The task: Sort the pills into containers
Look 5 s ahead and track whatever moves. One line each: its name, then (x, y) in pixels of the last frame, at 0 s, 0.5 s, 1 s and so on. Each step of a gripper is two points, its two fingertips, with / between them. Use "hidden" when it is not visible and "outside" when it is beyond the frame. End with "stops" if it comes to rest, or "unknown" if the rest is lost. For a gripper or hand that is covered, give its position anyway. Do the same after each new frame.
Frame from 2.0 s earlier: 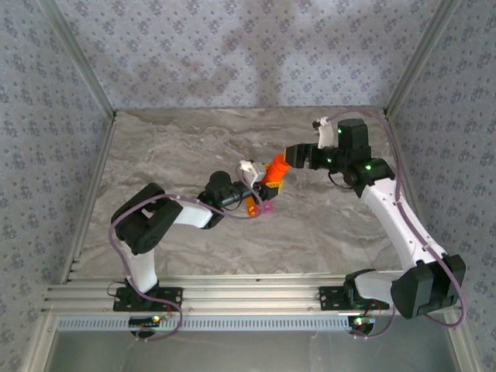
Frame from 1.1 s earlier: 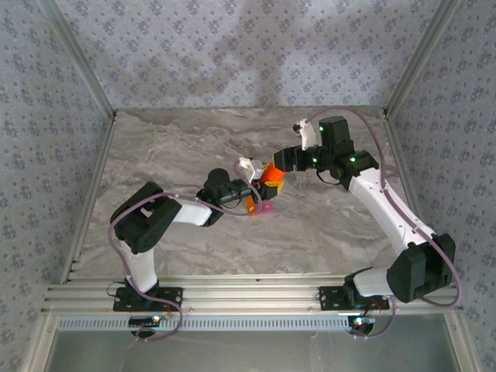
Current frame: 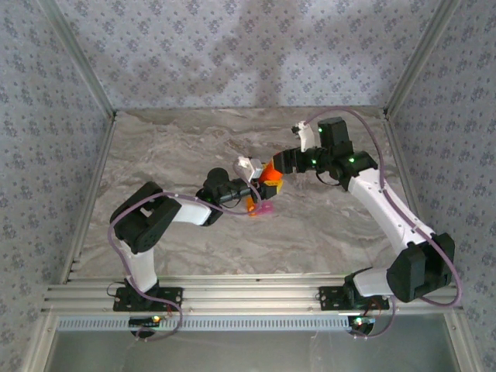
robot's right gripper: (273, 160)/(287, 156) (274, 161)/(282, 158) (275, 160)/(283, 157) (275, 159)/(282, 155) (275, 156)/(283, 153) (273, 154)/(281, 149) (277, 144)/(286, 145) (275, 147)/(284, 145) (274, 154)/(283, 152) (271, 157)/(280, 155) (269, 161)/(278, 162)

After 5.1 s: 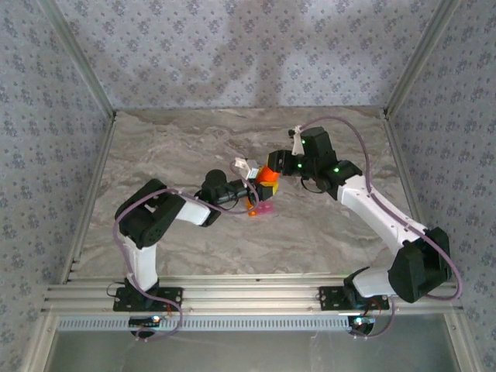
robot's right gripper: (268, 161)/(278, 162) (268, 160)/(279, 162) (263, 160)/(281, 162) (270, 162)/(290, 162) (273, 158)/(290, 152) (270, 157)/(284, 152) (271, 158)/(280, 155) (269, 158)/(279, 159) (265, 159)/(284, 163) (278, 149)/(296, 147) (273, 157)/(285, 153)

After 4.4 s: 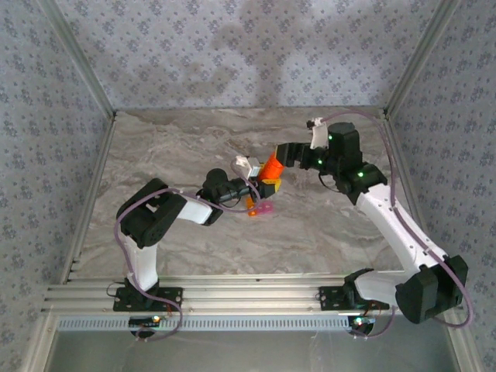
robot's right gripper: (277, 149)/(296, 148) (273, 157)/(286, 153) (272, 159)/(280, 156) (268, 158)/(278, 159) (266, 159)/(281, 161) (273, 151)/(291, 149) (270, 156)/(284, 152) (271, 156)/(280, 153) (268, 157)/(279, 157) (266, 160)/(282, 162) (268, 138)/(291, 140)

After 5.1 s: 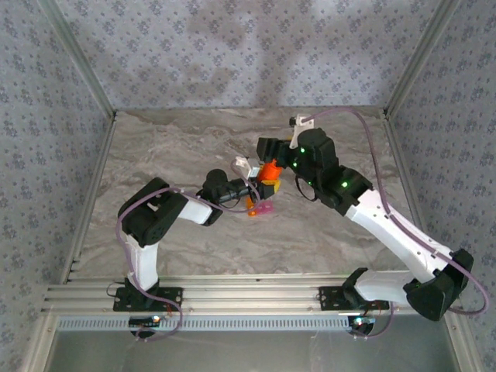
robot's right gripper: (263, 139)/(287, 139) (251, 140)/(276, 138) (253, 131)/(281, 128) (285, 133)/(303, 135) (271, 151)/(285, 151) (266, 155)/(277, 155) (265, 157)/(275, 157) (265, 157)/(275, 159) (268, 155)/(285, 157) (266, 155)/(280, 153) (266, 156)/(276, 154)

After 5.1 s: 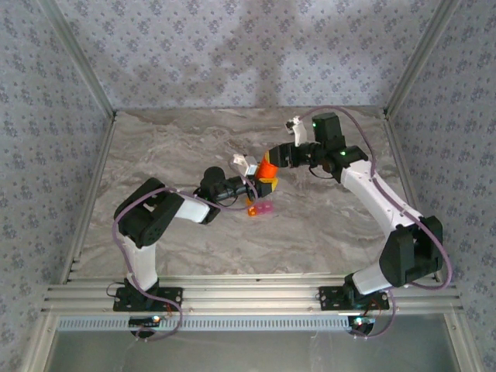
robot's right gripper: (266, 156)/(275, 154) (263, 159)/(273, 159) (263, 156)/(276, 158) (267, 147)/(282, 144) (263, 159)/(277, 155) (264, 158)/(274, 155) (263, 158)/(272, 156) (263, 159)/(275, 160) (266, 147)/(283, 147) (261, 157)/(277, 153) (263, 157)/(273, 155)

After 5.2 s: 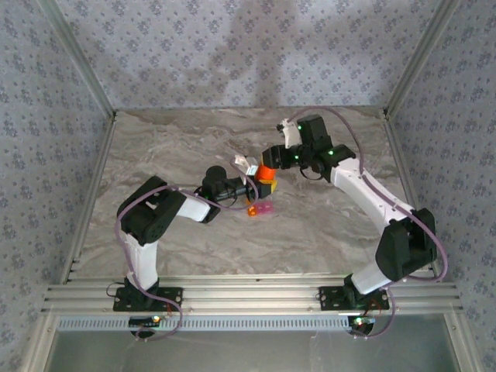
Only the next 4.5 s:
robot's right gripper: (263, 158)/(273, 156) (264, 158)/(275, 159) (262, 149)/(280, 149) (264, 151)/(280, 148) (262, 154)/(276, 151) (262, 156)/(273, 153) (265, 158)/(276, 158) (261, 150)/(277, 152) (268, 146)/(284, 144) (264, 157)/(279, 155)

